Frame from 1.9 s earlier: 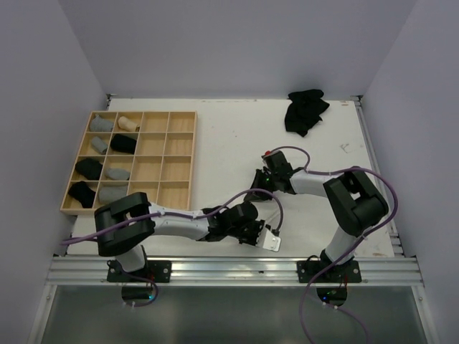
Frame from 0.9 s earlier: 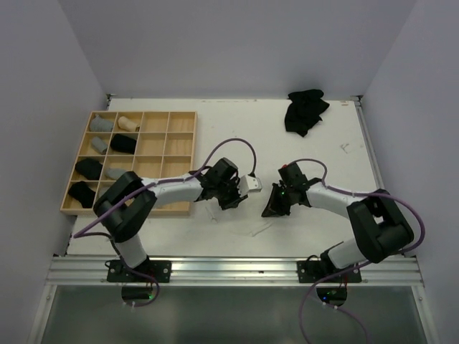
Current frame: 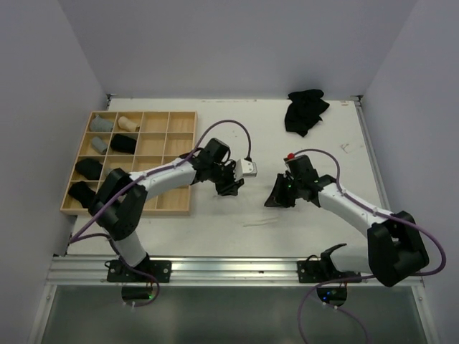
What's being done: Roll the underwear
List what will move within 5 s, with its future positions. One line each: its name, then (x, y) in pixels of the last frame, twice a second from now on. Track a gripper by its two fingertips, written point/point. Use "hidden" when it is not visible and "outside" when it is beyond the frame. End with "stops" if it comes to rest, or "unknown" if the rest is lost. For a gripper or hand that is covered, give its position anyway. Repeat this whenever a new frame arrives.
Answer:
robot's left gripper: (236, 188)/(237, 194) (243, 219)/(242, 227) (248, 222)/(247, 230) (247, 229)/(247, 229) (247, 231)/(247, 231) (247, 213)/(247, 213) (245, 200)/(245, 200) (248, 194)/(248, 194) (247, 191)/(247, 196) (218, 198)/(218, 199) (216, 214)/(216, 214)
robot's right gripper: (265, 204)/(266, 204) (266, 216)/(266, 216) (264, 217)/(264, 217) (262, 202)/(263, 202) (251, 182)/(253, 182) (249, 189)/(250, 189) (247, 190)/(248, 190) (246, 191)/(246, 192) (247, 192)/(247, 192) (258, 194)/(258, 194) (264, 194)/(264, 194)

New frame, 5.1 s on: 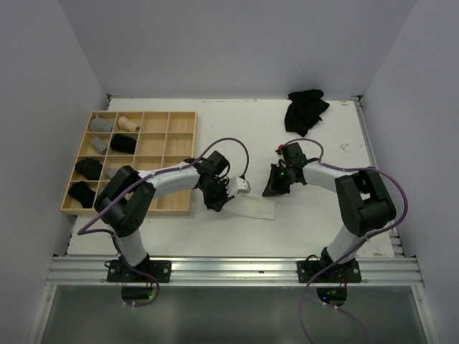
white underwear: (247, 206) (252, 193) (252, 193) (252, 193) (252, 193) (251, 194) (249, 195) (248, 198) (248, 200) (248, 201) (246, 203)
robot's left gripper: (220, 210)/(220, 210) (243, 168)/(243, 169) (210, 136)/(217, 146) (221, 178)/(222, 191) (237, 216)/(232, 226) (242, 215)/(238, 221) (243, 214)/(243, 214) (241, 223)/(241, 223) (241, 225)/(241, 225) (243, 216)/(243, 216) (247, 207)/(247, 207)
robot's right gripper: (264, 195)/(264, 195) (265, 200)/(265, 200) (275, 191)/(276, 191) (251, 192)/(253, 192) (249, 208)/(250, 208) (246, 207)/(246, 207) (245, 208)/(245, 208) (247, 217)/(247, 217) (253, 201)/(253, 201) (254, 211)/(254, 211) (252, 211)/(252, 211)

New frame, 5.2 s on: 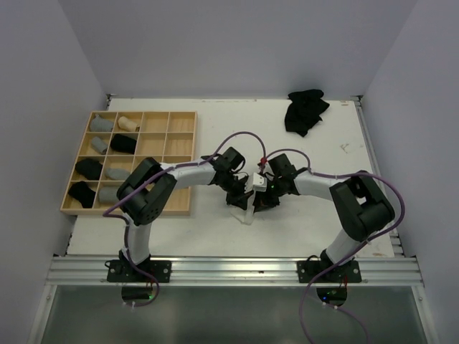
white underwear: (245, 204) (247, 206) (243, 205) (239, 204) (236, 205) (229, 206) (226, 207) stops
robot's left gripper: (247, 208)/(247, 208) (248, 207)/(248, 207) (249, 209)/(249, 209) (247, 212)/(247, 212) (244, 212)/(244, 212) (232, 210)/(232, 210) (230, 209)/(231, 209) (227, 201)/(229, 202) (208, 156)/(211, 159) (195, 179)/(196, 187) (218, 211)/(215, 219)
robot's right gripper: (252, 210)/(252, 210) (263, 197)/(268, 197) (245, 212)/(255, 202) (238, 222)/(242, 213) (243, 227)/(246, 218) (233, 226)/(236, 214) (226, 224)/(227, 219) (225, 219)/(225, 218) (223, 222)/(223, 222) (222, 219)/(222, 219) (222, 219)/(222, 219)

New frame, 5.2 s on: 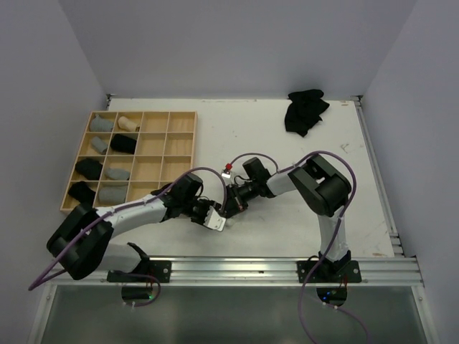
white underwear: (228, 210) (227, 208) (229, 209) (231, 210) (228, 214) hidden hidden (220, 213) stops
robot's left gripper: (220, 213)/(217, 221) (222, 215)/(222, 215) (223, 215)/(223, 215) (229, 216)/(229, 216) (225, 221)/(225, 221) (223, 223)/(223, 223) (221, 222)/(222, 223) (219, 193)/(220, 195) (198, 140)/(203, 160) (204, 197)/(201, 211) (217, 206)/(213, 215)
robot's right gripper: (221, 219)/(221, 219) (223, 216)/(223, 216) (243, 172)/(248, 171) (255, 190)/(260, 187) (236, 222)/(241, 212) (226, 222)/(230, 211) (226, 223)/(226, 223) (222, 221)/(222, 221) stops

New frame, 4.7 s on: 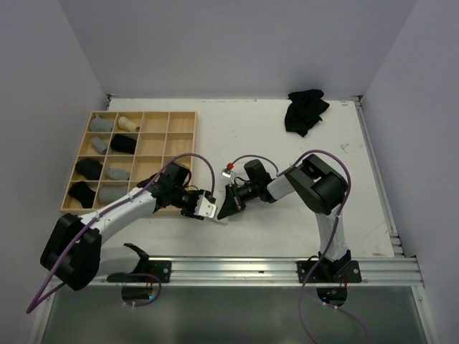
white underwear: (219, 213) (219, 213) (219, 213) (219, 213) (222, 211) (225, 211) (224, 213) (216, 220) (210, 226) hidden hidden
robot's left gripper: (211, 205)/(208, 215) (217, 208)/(214, 216) (217, 211)/(214, 219) (216, 211)/(212, 222) (216, 216)/(216, 216) (218, 216)/(218, 216) (224, 214)/(224, 214) (211, 227)/(211, 227) (207, 230)/(207, 230) (207, 229)/(207, 230) (221, 194)/(221, 198)
robot's right gripper: (220, 218)/(220, 218) (220, 219)/(220, 219) (220, 219)/(220, 219) (220, 219)/(220, 219) (220, 218)/(222, 218) (238, 188)/(243, 188) (262, 183)/(267, 181) (232, 212)/(237, 203) (216, 229)/(218, 219) (213, 232)/(214, 227) (212, 230)/(212, 229)

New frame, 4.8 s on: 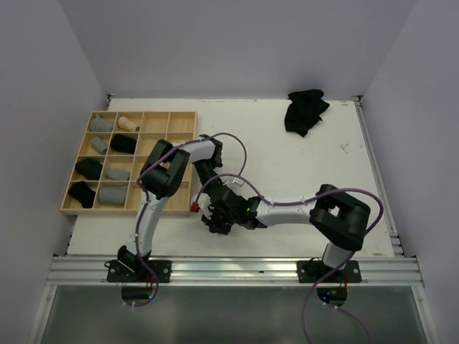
white underwear: hidden (208, 223) (208, 223) (208, 223) (210, 222) (213, 222) (219, 220) (216, 221) stops
robot's left gripper: (212, 216)/(212, 219) (213, 145)/(214, 152) (187, 177)/(187, 191) (203, 213)/(198, 227) (207, 221)/(206, 224) (211, 222)/(210, 223) (217, 219)/(217, 220) (215, 222)/(215, 223) (214, 224)/(214, 224) (214, 222)/(214, 223) (220, 160)/(220, 166)
robot's right gripper: (211, 230)/(212, 230) (213, 228)/(214, 227) (212, 226)/(212, 226) (213, 226)/(213, 226) (213, 225)/(214, 225) (224, 192)/(232, 192) (258, 172)/(265, 168) (237, 214)/(244, 204) (217, 227)/(221, 214) (217, 225)/(217, 224) (218, 222)/(218, 221)

